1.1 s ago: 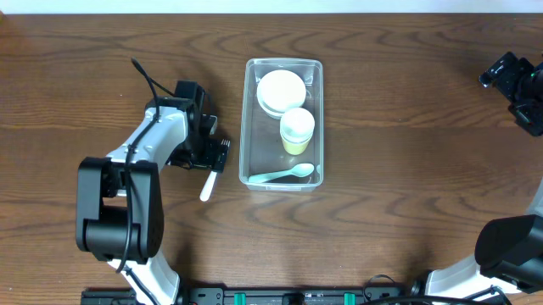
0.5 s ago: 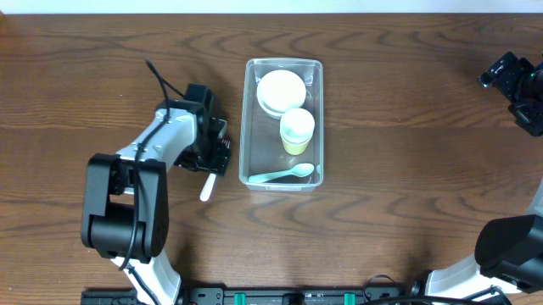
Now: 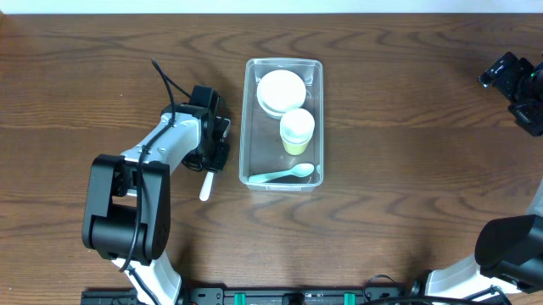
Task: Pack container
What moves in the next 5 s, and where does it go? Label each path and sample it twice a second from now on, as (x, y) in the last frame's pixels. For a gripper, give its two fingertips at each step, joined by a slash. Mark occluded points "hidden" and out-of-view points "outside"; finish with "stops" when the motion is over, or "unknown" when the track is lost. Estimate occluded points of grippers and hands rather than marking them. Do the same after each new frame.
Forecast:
white plastic fork: (214, 170) (210, 138) hidden hidden (286, 165) stops
robot's left gripper: (210, 164)/(217, 166) (198, 127)/(200, 128) (266, 146)/(267, 148) (287, 157)/(286, 167) (248, 94)/(272, 135) (168, 104)/(219, 121) (150, 101)/(203, 117) (138, 153)/(188, 163) (163, 186)/(206, 198) stops

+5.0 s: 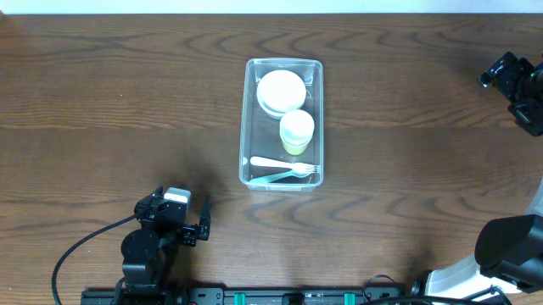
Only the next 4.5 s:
robot's right gripper: (484, 86)/(519, 122) (477, 84)/(512, 119) (438, 71)/(491, 93) (445, 129)/(496, 151) (409, 174)/(456, 180) (400, 178)/(445, 183) stops

